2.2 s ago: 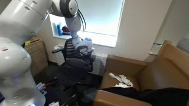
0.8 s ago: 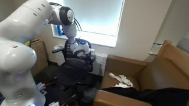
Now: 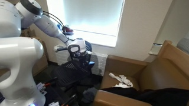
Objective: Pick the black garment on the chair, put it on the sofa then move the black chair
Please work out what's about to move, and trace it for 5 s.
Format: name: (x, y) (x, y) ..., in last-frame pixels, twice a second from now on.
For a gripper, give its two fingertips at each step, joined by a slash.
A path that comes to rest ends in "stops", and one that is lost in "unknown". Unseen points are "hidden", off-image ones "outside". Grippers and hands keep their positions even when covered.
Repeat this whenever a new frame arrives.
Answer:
gripper: (84, 67)/(87, 68) (83, 67)/(87, 68) (83, 67)/(88, 68) (80, 69)/(87, 71) (84, 69)/(90, 71) (88, 64)/(93, 66) (86, 59)/(92, 61) (84, 54)/(91, 56) (82, 58)/(89, 58) (84, 63)/(92, 61) (79, 66)/(87, 64)

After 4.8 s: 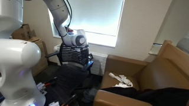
gripper: (83, 64)/(91, 62) (70, 67)/(78, 64) (62, 63)/(68, 59) (64, 63)/(70, 60) (54, 61)/(58, 57) (52, 57)/(57, 54) (48, 54)/(54, 51) (49, 54)/(55, 52) (52, 59)/(59, 57) (48, 53)/(55, 53) (44, 48)/(52, 49)

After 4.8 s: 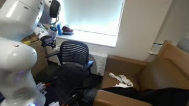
gripper: (44, 48)/(52, 49) (49, 50)/(57, 51) (50, 53)/(57, 54) (48, 52)/(55, 54) (49, 55)/(56, 57) (49, 55)/(55, 57) (48, 55)/(54, 58) (48, 57)/(53, 58) (48, 58)/(53, 59) (47, 56)/(52, 57) (47, 56)/(52, 56)

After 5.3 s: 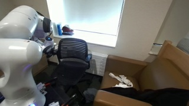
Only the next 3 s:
black office chair: (71, 64) (74, 64) stops
gripper: (49, 55)/(54, 56) (52, 55)/(57, 55) (55, 55)/(60, 54) (53, 54)/(60, 53) (53, 52)/(60, 52) (59, 49)/(66, 48) (64, 45)/(70, 45)

